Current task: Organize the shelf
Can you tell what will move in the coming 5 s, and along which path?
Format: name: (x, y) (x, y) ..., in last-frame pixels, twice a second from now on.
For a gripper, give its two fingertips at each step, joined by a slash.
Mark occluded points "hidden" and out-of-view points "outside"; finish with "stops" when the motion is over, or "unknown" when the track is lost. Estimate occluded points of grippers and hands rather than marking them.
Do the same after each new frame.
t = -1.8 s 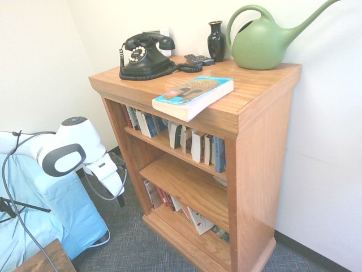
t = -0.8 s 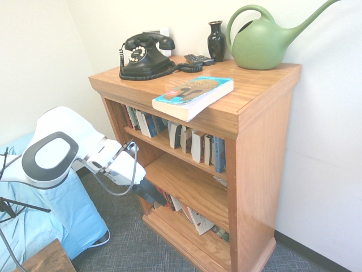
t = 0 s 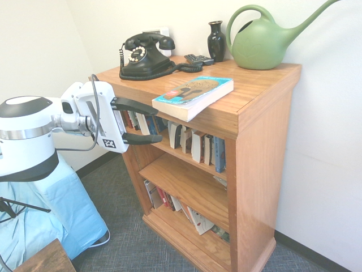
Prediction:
blue paperback book: (193, 96) (193, 96) (193, 96) (193, 96) (193, 96) (193, 96) (193, 96) (193, 95) (185, 85) (152, 96) (132, 124)
gripper: (154, 111)/(158, 136) (155, 96)/(161, 122) (164, 97)/(167, 123) (174, 89)/(176, 115) (183, 87)/(184, 113) (185, 91)/(185, 116) (185, 97)/(186, 111) (185, 99)/(185, 104) (175, 89)/(176, 94) (141, 103)/(142, 106) (113, 144)/(114, 145)

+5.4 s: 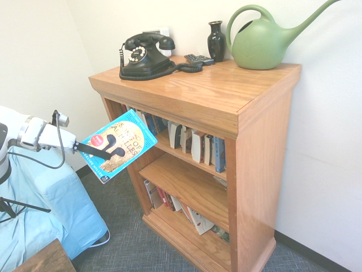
blue paperback book: (117, 147) (116, 153) (123, 149) (131, 146) (137, 141) (143, 137) (146, 134) (148, 132) (151, 129) stops
gripper: (108, 155)/(108, 155) (109, 160)/(107, 160) (115, 152)/(113, 152) (124, 147)/(122, 147) (131, 149)/(129, 149) (137, 141)/(135, 140) (142, 138)/(140, 138) (147, 135)/(145, 135) (150, 131)/(148, 131) (150, 131)/(148, 131) (147, 130)/(141, 130)

